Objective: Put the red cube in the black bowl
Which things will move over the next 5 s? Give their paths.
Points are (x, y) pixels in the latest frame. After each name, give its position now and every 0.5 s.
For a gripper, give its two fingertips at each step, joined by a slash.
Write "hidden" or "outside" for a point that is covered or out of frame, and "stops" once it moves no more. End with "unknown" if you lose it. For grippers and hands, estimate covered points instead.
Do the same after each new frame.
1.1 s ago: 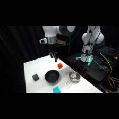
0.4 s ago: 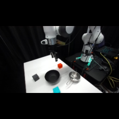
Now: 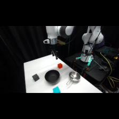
red cube: (60, 66) (60, 66) (60, 66) (60, 66) (60, 66) (60, 66) (60, 66) (59, 65) (58, 62) (55, 60) (52, 62)
gripper: (54, 56)/(57, 59) (55, 57)/(58, 60) (57, 58)/(60, 61) (58, 61)/(61, 63) (58, 63)/(61, 65) (59, 64)/(62, 66) (59, 65)/(61, 67) (59, 65)/(61, 67) (58, 61)/(59, 63) (55, 58)/(57, 60) (51, 61)/(53, 63)

